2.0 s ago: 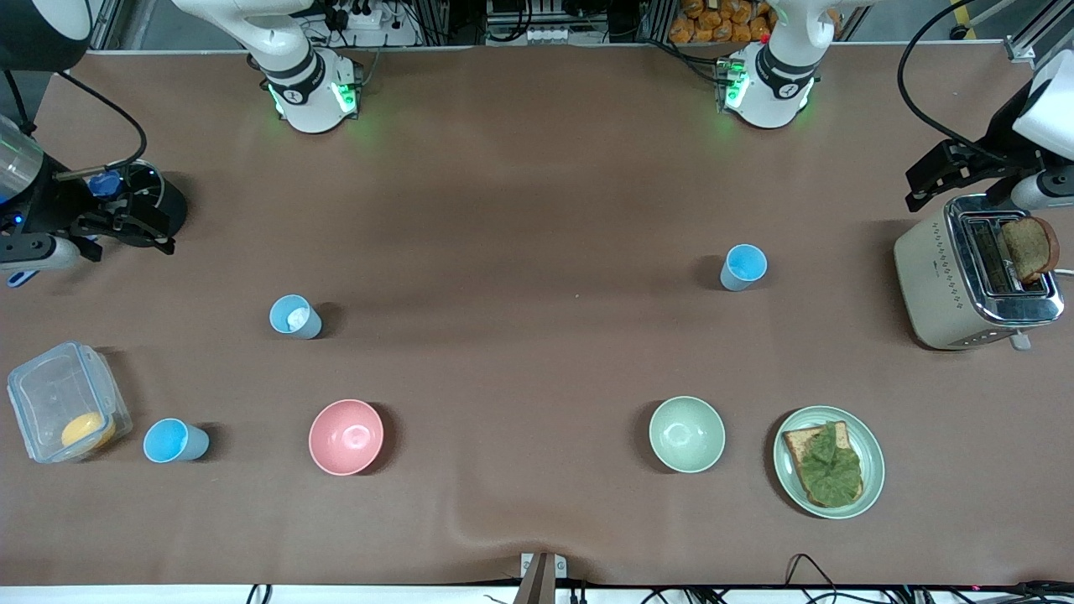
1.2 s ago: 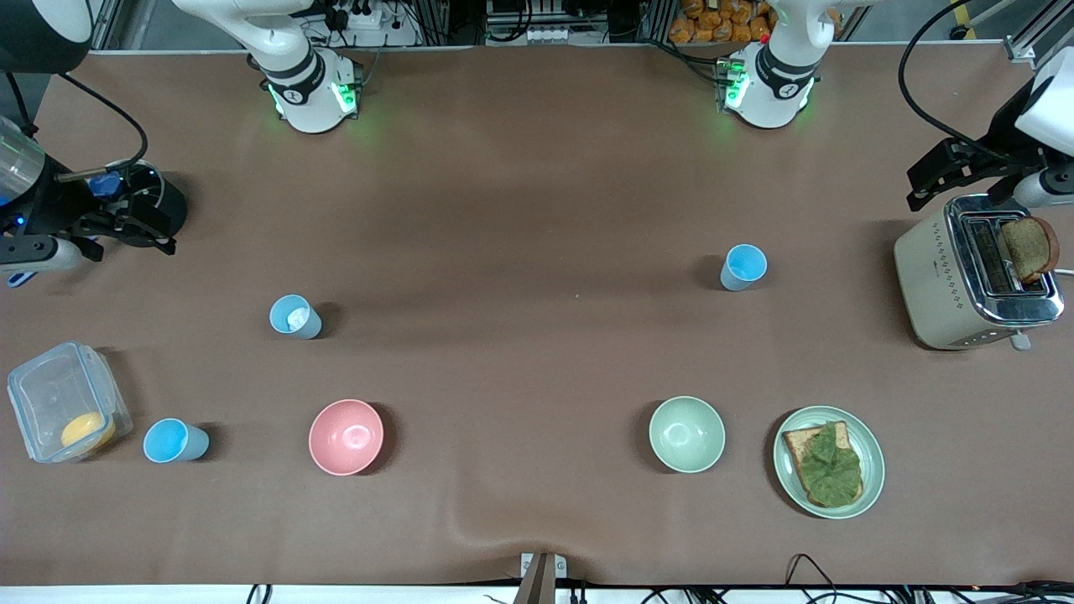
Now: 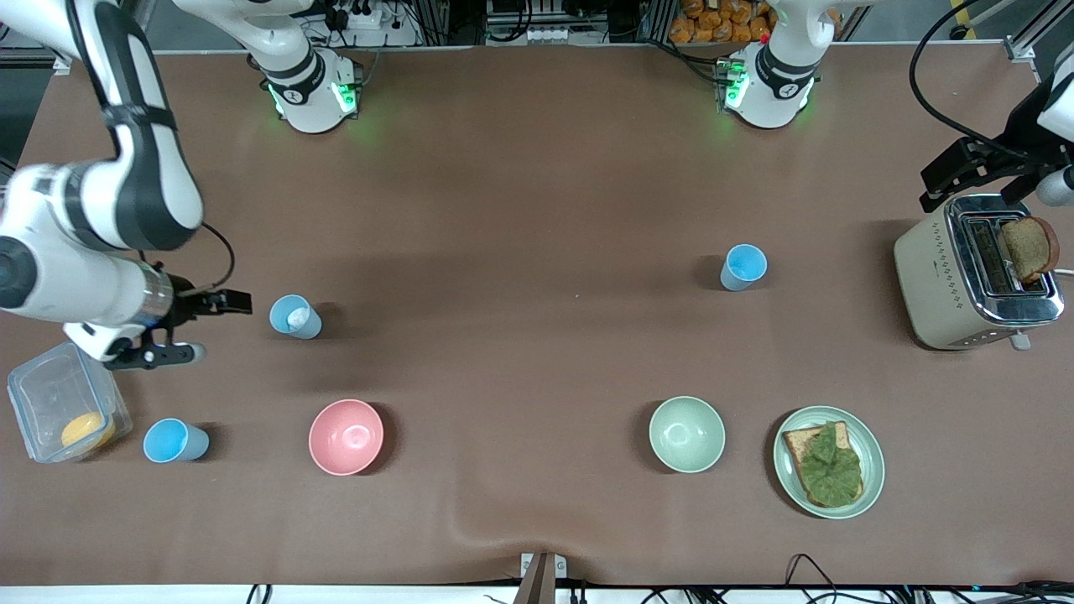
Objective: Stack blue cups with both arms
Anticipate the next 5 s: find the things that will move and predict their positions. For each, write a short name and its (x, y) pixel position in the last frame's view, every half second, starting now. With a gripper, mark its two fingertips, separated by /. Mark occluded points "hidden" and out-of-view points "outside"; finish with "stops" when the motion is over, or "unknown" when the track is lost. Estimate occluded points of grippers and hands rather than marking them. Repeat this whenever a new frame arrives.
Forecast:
pale blue cup with white inside: (295, 317) (295, 317) (298, 317) (336, 306) (413, 292) (499, 276) (530, 270) stops
robot's left gripper: (928, 206)/(1002, 199) (939, 208)/(1013, 199) (940, 208)/(1014, 199) (940, 208)/(1014, 199) (942, 208)/(1016, 199) (944, 208)/(1018, 199) (944, 208)/(1018, 199) (944, 208)/(1018, 199) (920, 216)/(992, 209) (885, 238)/(954, 233) (849, 268)/(911, 264)
robot's right gripper: (194, 312)/(246, 306) (240, 320)/(285, 312) (270, 318)/(293, 312) (309, 311)/(311, 311) (428, 290)/(430, 290) (510, 272)/(515, 272) (470, 280)/(510, 279) (302, 282)/(361, 289) (141, 281)/(202, 283) (137, 288)/(193, 287) (113, 262)/(175, 260)

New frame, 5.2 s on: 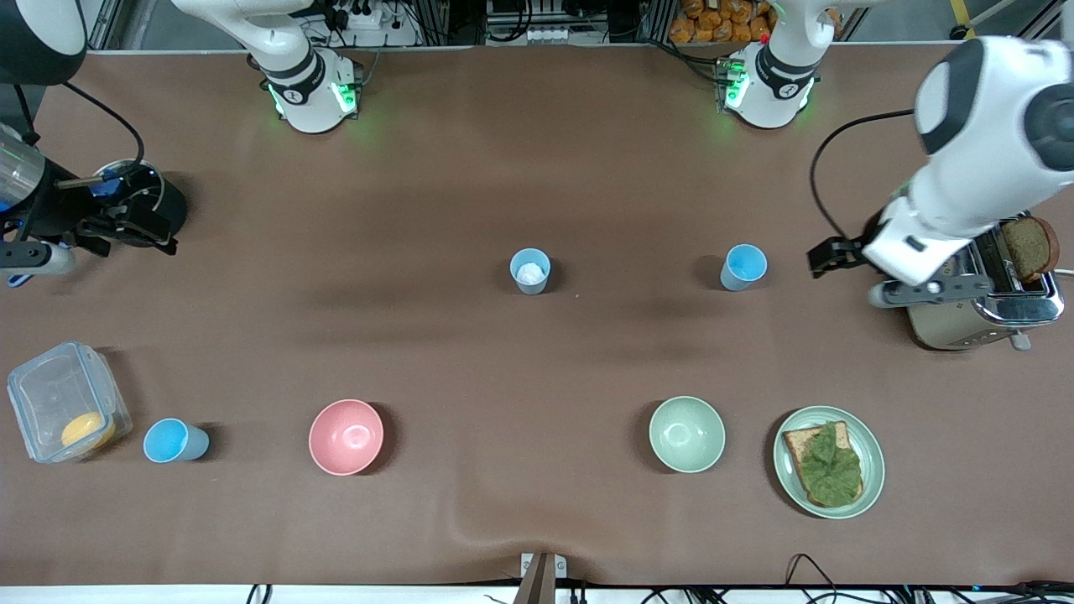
bright blue cup: (743, 267) (743, 267) (743, 267) hidden hidden hidden (742, 275) (719, 274) (663, 266) (596, 252) (550, 244)
robot's left gripper: (817, 273)/(876, 268) (744, 278)/(795, 276) (716, 268)/(763, 268) (697, 268)/(742, 269) (701, 264)/(738, 265) (718, 266)/(730, 266) (730, 266)/(731, 266) (724, 273)/(725, 273) (647, 250)/(648, 251) (568, 229)/(570, 229) (533, 232)/(534, 232)

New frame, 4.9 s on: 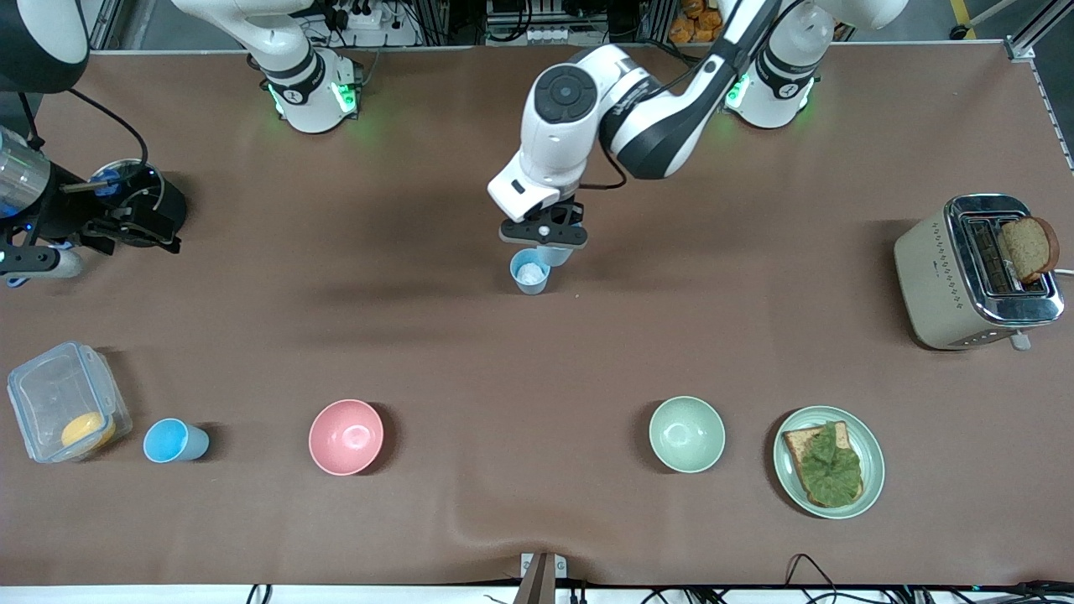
bright blue cup: (552, 245) (538, 239) (534, 246) (534, 253) (533, 253) (532, 259) stops
robot's left gripper: (537, 230)/(539, 230) (520, 233)/(522, 233) (514, 237)/(515, 237) (516, 241)/(517, 241) (517, 247)/(518, 247) (512, 248)/(513, 248) (499, 250)/(528, 250) (504, 247)/(554, 245) (618, 248)/(674, 240) (795, 209)/(860, 210) (883, 193)/(951, 199)
robot's right gripper: (114, 248)/(175, 247) (115, 249)/(175, 247) (115, 249)/(175, 247) (114, 249)/(175, 247) (115, 249)/(175, 247) (115, 249)/(175, 247) (93, 248)/(153, 250) (71, 251)/(135, 253) stops

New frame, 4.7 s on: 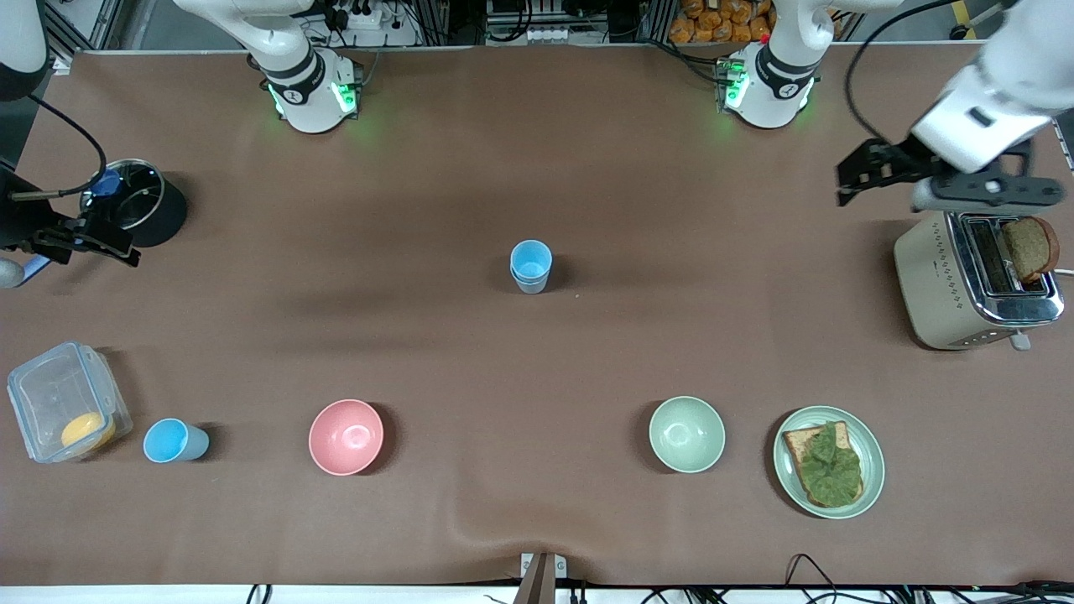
robot's left gripper: (840, 201)/(908, 206) (889, 189)/(958, 194) (907, 190)/(977, 191) (918, 188)/(988, 187) (918, 184)/(988, 183) (918, 183)/(987, 182) (927, 180)/(998, 178) (939, 178)/(1011, 176) (954, 178)/(1025, 174) stops

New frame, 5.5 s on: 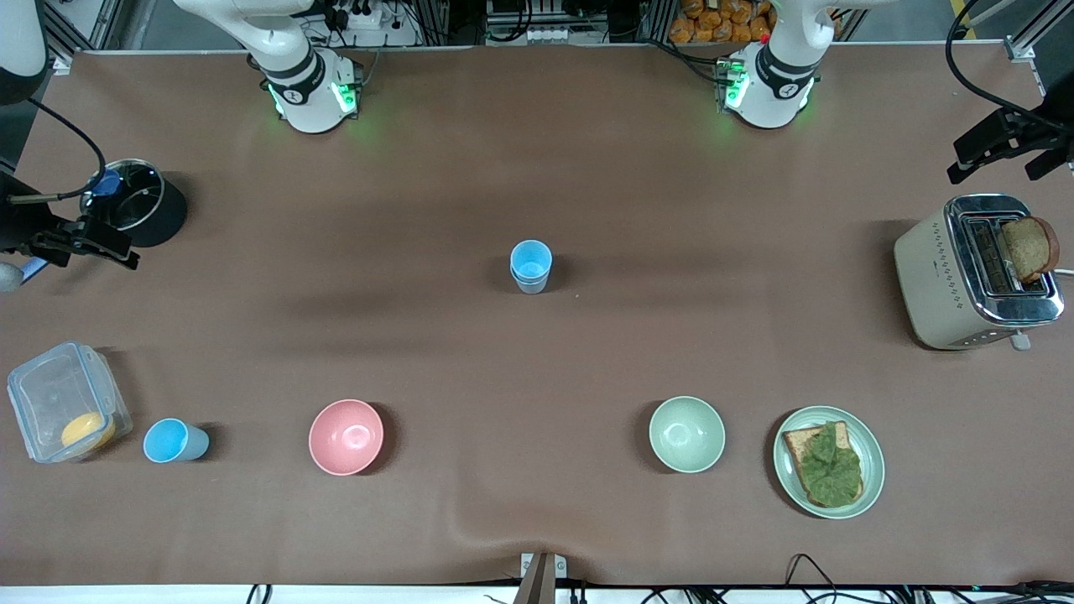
robot's left gripper: (954, 178)/(1026, 174) (954, 178)/(1026, 174) (955, 178)/(1026, 174) (955, 178)/(1027, 174) (942, 183)/(1014, 179) (931, 183)/(1003, 181) (931, 184)/(1002, 182) (931, 184)/(1002, 182) (932, 184)/(1003, 182) (936, 185)/(1007, 182) (943, 185)/(1014, 181)

